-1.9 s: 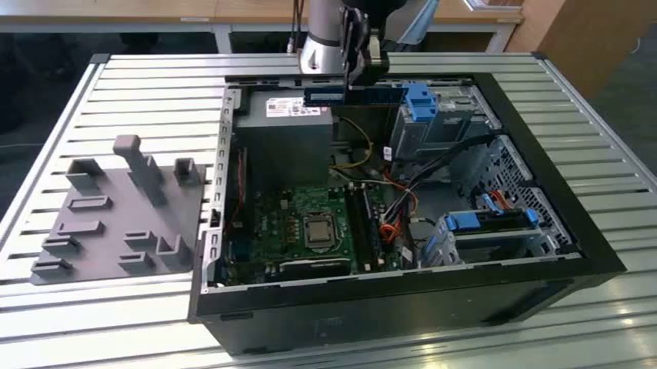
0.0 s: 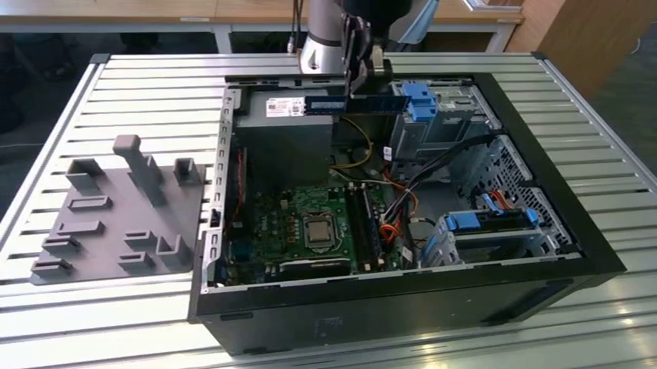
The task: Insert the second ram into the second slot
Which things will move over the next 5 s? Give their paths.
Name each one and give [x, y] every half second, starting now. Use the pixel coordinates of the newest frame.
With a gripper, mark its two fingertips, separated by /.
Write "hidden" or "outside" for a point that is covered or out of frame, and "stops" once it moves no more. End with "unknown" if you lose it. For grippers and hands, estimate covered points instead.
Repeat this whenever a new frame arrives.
blue RAM stick: [356, 105] [356, 110] [357, 114] [357, 117] [359, 118] [359, 118] stops
gripper: [351, 119]/[352, 121] [351, 125]/[352, 127] [352, 131]/[352, 133] [352, 134]/[353, 136] stops

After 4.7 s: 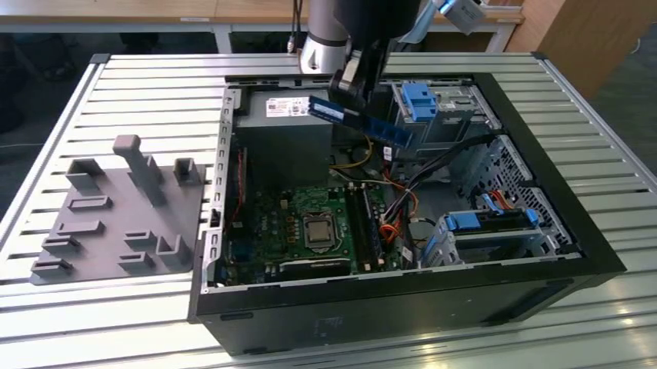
blue RAM stick: [360, 122] [360, 123] [360, 125] [360, 126] [360, 128] [360, 130] [360, 132] [360, 135] [359, 136] stops

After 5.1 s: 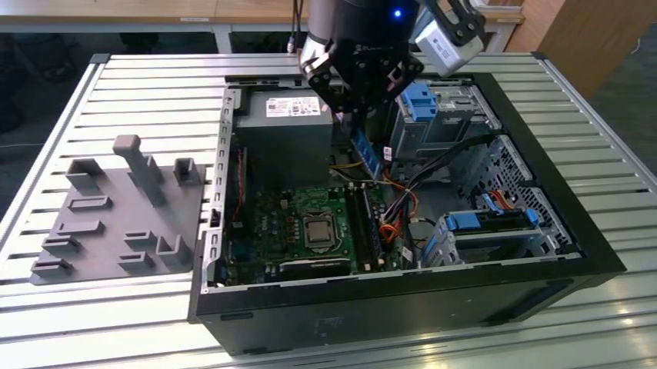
blue RAM stick: [357, 139] [357, 142] [356, 146] [356, 151] [357, 157] [358, 166] [359, 175] [362, 181] [364, 184] stops
gripper: [355, 147]/[351, 148] [354, 148]/[351, 149] [354, 150]/[350, 150] [354, 155]/[350, 155] [354, 160]/[351, 161] [355, 167]/[351, 167] [356, 175]/[353, 175] [362, 179]/[358, 179] [363, 183]/[360, 184] stops

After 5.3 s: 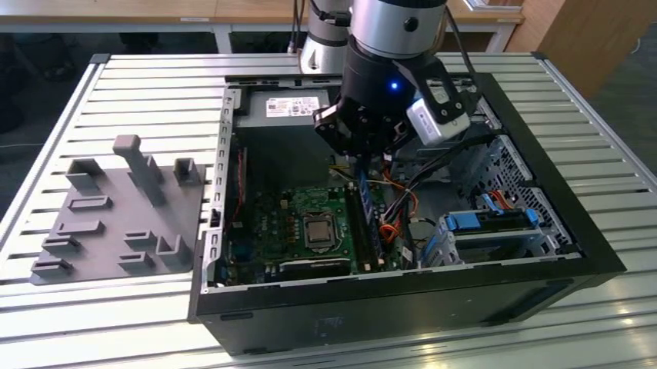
blue RAM stick: [363, 190] [363, 195] [363, 199] [363, 204] [363, 207] [362, 210] [361, 213] [360, 217] stops
gripper: [363, 187]/[360, 188] [363, 193]/[360, 194] [364, 198]/[361, 198] [365, 202]/[362, 202] [364, 205]/[361, 206] [364, 209]/[361, 209] [364, 213]/[361, 213] [364, 216]/[361, 217] [364, 219]/[361, 219] stops

